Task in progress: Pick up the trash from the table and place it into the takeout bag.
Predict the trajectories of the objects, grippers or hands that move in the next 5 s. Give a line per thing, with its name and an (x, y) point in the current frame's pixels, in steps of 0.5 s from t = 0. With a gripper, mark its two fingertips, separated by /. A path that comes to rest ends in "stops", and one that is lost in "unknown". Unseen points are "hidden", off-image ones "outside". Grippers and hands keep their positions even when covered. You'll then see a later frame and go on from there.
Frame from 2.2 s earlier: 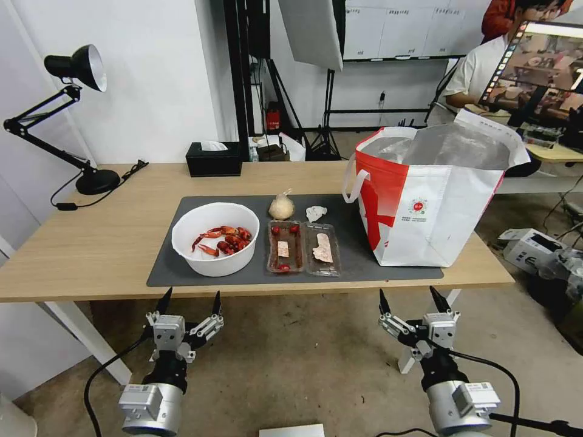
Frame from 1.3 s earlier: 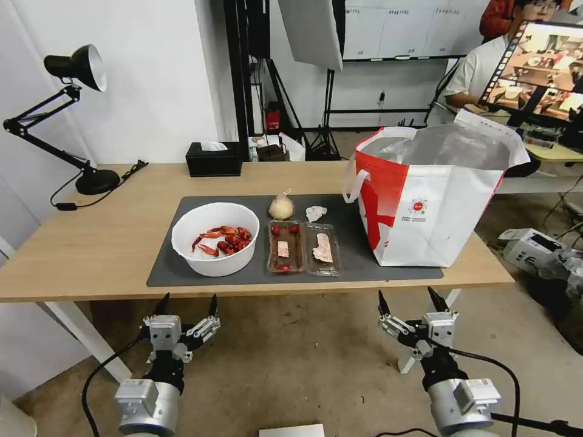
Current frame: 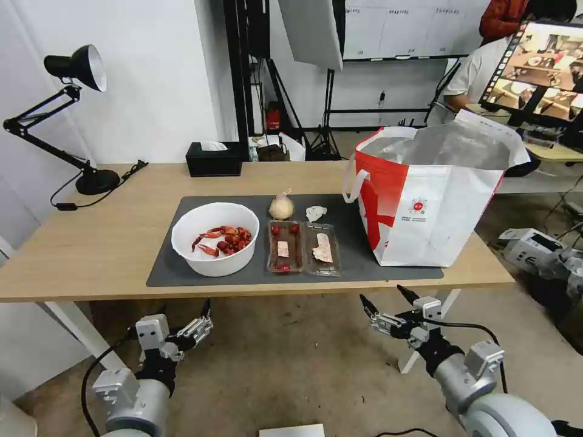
clear plastic clamshell container: (303, 248) (303, 248) (303, 248) (303, 248) (303, 248) (303, 248) (303, 248) (304, 247) (304, 244) (297, 240) (287, 240)
robot's right gripper: (401, 288)/(363, 297) (375, 276)/(348, 266) (343, 274)/(330, 250) (324, 279)/(317, 248) (317, 280)/(311, 249) (313, 281)/(307, 249) (312, 278)/(305, 246) (310, 271)/(303, 239) (324, 260)/(310, 234) (326, 239)/(307, 217) (292, 248)/(279, 221)

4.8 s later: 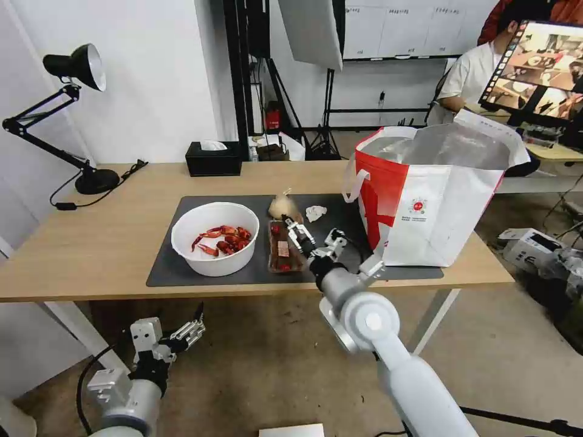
robot's left gripper: (159, 310)/(202, 304) (158, 310)/(202, 303) (160, 306)/(203, 300) (162, 301)/(204, 295) (171, 297)/(211, 289) (183, 293)/(220, 285) (208, 287)/(238, 278) (221, 281)/(246, 270) (236, 277)/(260, 264) (249, 273)/(271, 257) (258, 267)/(280, 250)
robot's right gripper: (298, 242)/(283, 216) (293, 249)/(280, 221) (306, 214)/(283, 203) (298, 203)/(289, 208) (289, 214)/(289, 214) (285, 225)/(285, 225) (280, 231)/(280, 231) stops

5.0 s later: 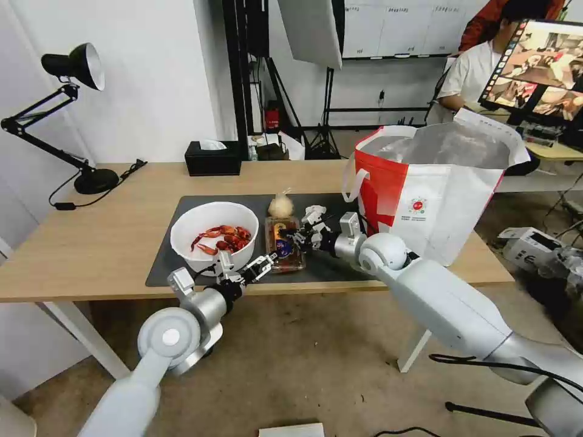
clear plastic clamshell container: (284, 245) (284, 245) (284, 245) (284, 245) (284, 245) (288, 244) (290, 238) (288, 221) (306, 169) (345, 111) (406, 104)
robot's left gripper: (258, 267)/(280, 250) (261, 270)/(284, 252) (261, 266)/(284, 248) (265, 264)/(288, 245) (273, 261)/(287, 248) (278, 256)/(281, 253) (281, 256)/(281, 256) (281, 234)/(281, 234) (275, 195)/(275, 195) (337, 118)/(338, 118) (395, 118)/(395, 118)
robot's right gripper: (282, 231)/(282, 231) (285, 228)/(285, 228) (285, 230)/(285, 230) (285, 230)/(285, 230) (286, 230)/(286, 230) (286, 230)/(286, 230) (290, 215)/(290, 216) (317, 186)/(317, 186) (361, 239)/(358, 240) (391, 287)/(360, 300) (393, 295)/(356, 311)

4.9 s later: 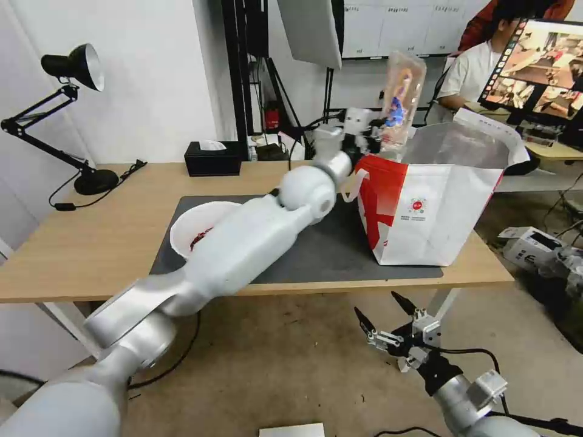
clear plastic clamshell container: (400, 101) (429, 115) hidden hidden hidden hidden hidden hidden hidden hidden hidden
robot's left gripper: (389, 118)/(389, 118) (408, 134)/(408, 134) (410, 124)/(426, 130) (358, 127)/(397, 140) (260, 180)/(298, 192) (223, 227)/(263, 236) (196, 262)/(239, 267) (185, 276)/(229, 280) (186, 278)/(230, 282) (186, 278)/(229, 282) (181, 279)/(224, 283)
robot's right gripper: (394, 295)/(356, 310) (393, 296)/(356, 311) (393, 296)/(357, 312) (406, 289)/(368, 303) (407, 284)/(368, 297) (406, 283)/(366, 296) (407, 283)/(368, 295) (415, 285)/(375, 294) (415, 287)/(375, 296) (402, 282)/(364, 293) (358, 247)/(326, 264)

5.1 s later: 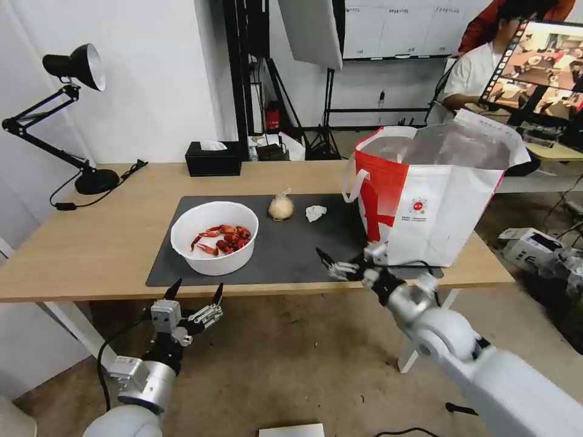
robot's right gripper: (350, 234)/(319, 251) (332, 217)/(300, 224) (330, 217)/(297, 221) (332, 213)/(299, 215) (330, 211)/(299, 213) (330, 203)/(300, 205) (331, 206)/(301, 208) (331, 210)/(302, 212) (322, 211)/(307, 211) (314, 211)/(314, 211) (322, 180)/(322, 180)

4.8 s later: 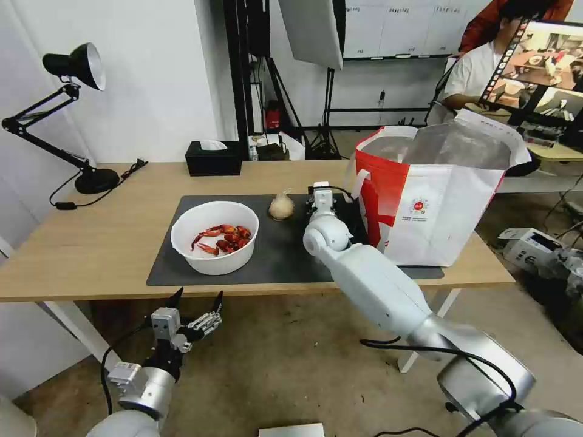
crumpled white tissue: hidden (318, 160) (380, 121) hidden hidden hidden hidden hidden hidden hidden hidden
robot's left gripper: (181, 290)/(222, 293) (180, 292)/(222, 294) (183, 295)/(224, 297) (183, 295)/(224, 297) (183, 295)/(225, 297) (182, 294)/(224, 296) (183, 290)/(225, 292) (192, 293)/(233, 295) (191, 296)/(232, 298) (191, 301)/(232, 303) (183, 298)/(226, 300)
robot's right gripper: (320, 195)/(320, 195) (319, 160)/(319, 160) (394, 101)/(393, 101) (413, 119)/(408, 119) (424, 122)/(392, 123) (428, 118)/(382, 117) (401, 173)/(357, 178) (408, 262)/(365, 269) (404, 289)/(362, 294) (399, 286)/(359, 291) (352, 237)/(316, 245)

